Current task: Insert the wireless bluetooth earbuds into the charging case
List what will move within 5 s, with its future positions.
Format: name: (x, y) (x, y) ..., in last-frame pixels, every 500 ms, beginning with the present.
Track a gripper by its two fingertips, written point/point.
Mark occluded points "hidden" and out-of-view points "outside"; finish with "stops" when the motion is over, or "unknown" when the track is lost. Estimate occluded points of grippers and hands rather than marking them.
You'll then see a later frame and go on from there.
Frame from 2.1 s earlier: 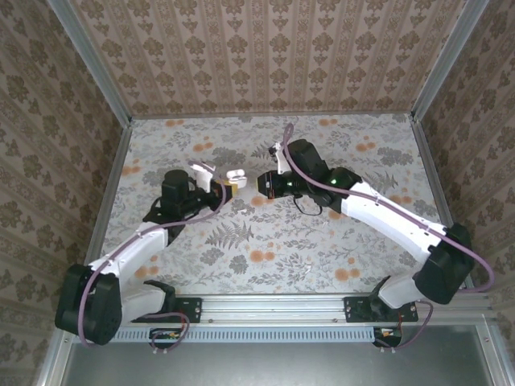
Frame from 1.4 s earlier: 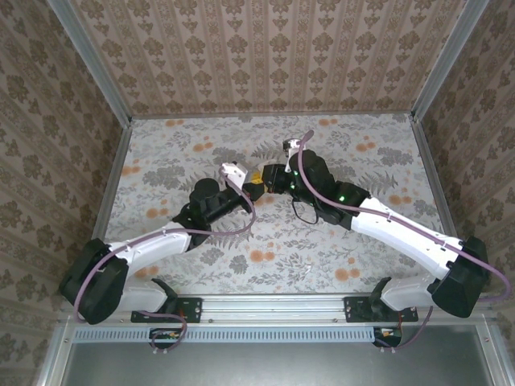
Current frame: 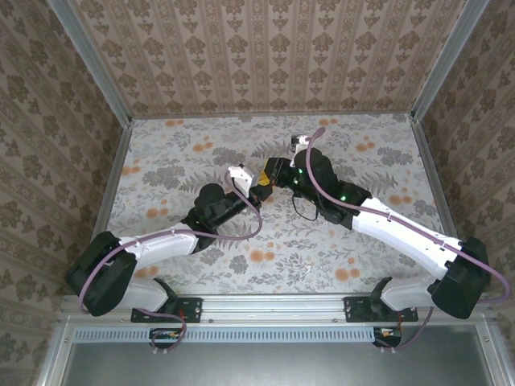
robot's right gripper: (268, 162)/(271, 163) (270, 164)/(273, 164) (270, 166)/(273, 166) (272, 170)/(276, 171) (274, 171)/(278, 173) (274, 171)/(277, 172) (274, 174)/(276, 175) (273, 176)/(276, 178) (272, 176)/(279, 181) (280, 174)/(292, 180) (274, 165)/(288, 163)

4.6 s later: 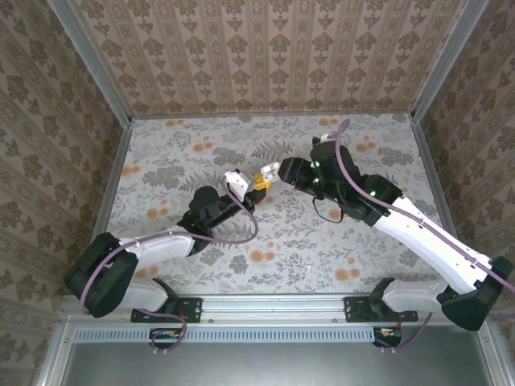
robot's left gripper: (267, 180)/(268, 182) (268, 184)/(269, 186) (266, 185)/(267, 188) (264, 184)/(266, 186) (264, 184)/(266, 186) (264, 185)/(266, 188) (264, 186)/(266, 188) (265, 186)/(267, 188) (265, 188)/(267, 190) (268, 191)/(270, 193) (271, 195)/(273, 197)
robot's right gripper: (283, 168)/(296, 174) (273, 170)/(286, 167) (271, 185)/(280, 185) (267, 184)/(277, 186) (265, 182)/(276, 186) (266, 182)/(276, 186) (268, 181)/(272, 182) (270, 180)/(272, 181) (267, 180)/(275, 182) (269, 182)/(278, 183) (270, 184)/(279, 183)

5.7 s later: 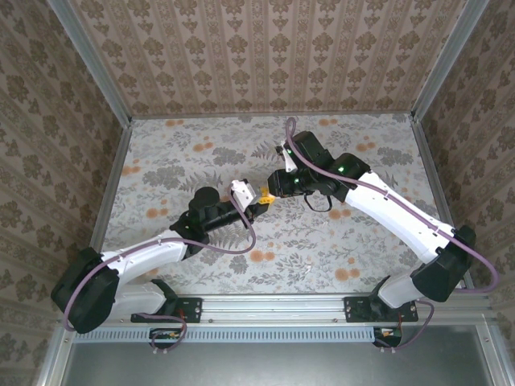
robot's right gripper: (271, 186)/(278, 186) (274, 188)/(276, 187) (279, 186)/(279, 185) (283, 183)/(283, 183) (283, 181)/(283, 181) (285, 181)/(286, 181) (287, 182)/(287, 182) (287, 183)/(287, 183) (289, 182)/(290, 182) (288, 188)/(291, 186) (292, 190)/(302, 181)

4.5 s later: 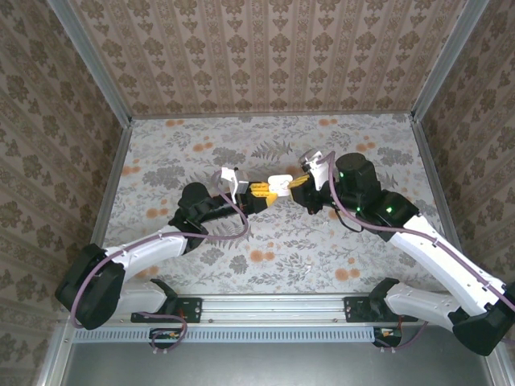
white charging case: (280, 185) (272, 188) (263, 191) (255, 194) (255, 195) (254, 197) (254, 197) stops
robot's left gripper: (273, 190)/(274, 193) (272, 187)/(273, 189) (255, 188)/(257, 190) (249, 200)/(250, 202) (248, 202)/(250, 205) (248, 202)/(250, 204) (248, 203)/(249, 205) (249, 204)/(250, 206) (245, 202)/(247, 204) stops
robot's right gripper: (288, 188)/(291, 186) (292, 190)/(302, 181) (297, 211)/(308, 208) (302, 256)/(314, 255) (302, 267)/(314, 266) (307, 269)/(313, 268) (298, 247)/(301, 246) (299, 237)/(303, 236) (299, 228)/(312, 223) (297, 228)/(306, 227) (291, 238)/(301, 235)

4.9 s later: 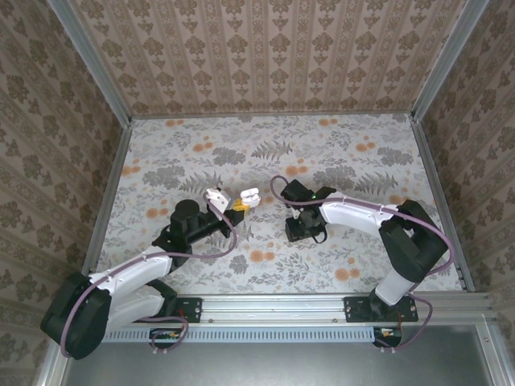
white charging case: (250, 198) (250, 198) (249, 198) (250, 198) (251, 199) (257, 201) (264, 203) (265, 202) (264, 197) (262, 192) (260, 187)
robot's left gripper: (244, 204)/(246, 205) (244, 204)/(246, 206) (244, 204)/(246, 206) (244, 204)/(246, 206) (245, 205)/(246, 207) (252, 204)/(253, 206) (256, 208)/(257, 210) (259, 207)/(260, 209) (259, 201)/(260, 203) (259, 197)/(260, 200) (256, 193)/(258, 195)
robot's right gripper: (293, 237)/(302, 234) (293, 236)/(302, 232) (291, 235)/(299, 230) (293, 236)/(299, 232) (294, 231)/(296, 230) (277, 221)/(278, 221) (261, 214)/(262, 214) (258, 204)/(258, 204) (258, 198)/(259, 198) (256, 188)/(256, 188) (256, 187)/(256, 187)

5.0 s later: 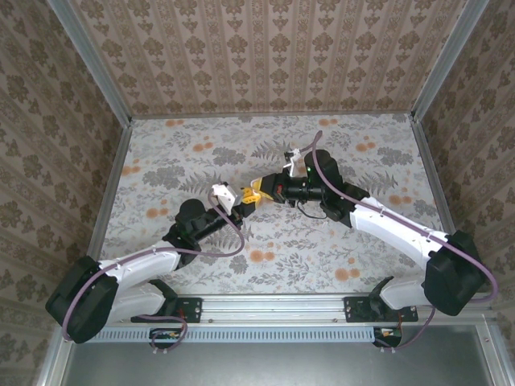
robot's right gripper: (256, 187)/(256, 187) (253, 185)/(253, 185) (254, 189)/(254, 189) (255, 188)/(256, 190) (258, 191)/(261, 193) (263, 193)/(267, 196) (258, 188)/(269, 190) (255, 195)/(265, 195) (256, 195)/(265, 195) (260, 194)/(270, 193) (266, 192)/(275, 190)

